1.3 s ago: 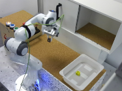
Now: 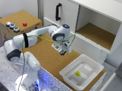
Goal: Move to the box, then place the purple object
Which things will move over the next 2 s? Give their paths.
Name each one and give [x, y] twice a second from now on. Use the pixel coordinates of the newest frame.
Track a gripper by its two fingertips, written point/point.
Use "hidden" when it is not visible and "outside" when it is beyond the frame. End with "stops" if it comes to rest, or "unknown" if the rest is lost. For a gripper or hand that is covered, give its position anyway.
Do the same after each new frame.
gripper: [64, 51]/[62, 50] [64, 51]/[62, 50] [64, 51]/[62, 50] [70, 56]/[68, 55] [77, 61]/[75, 59]

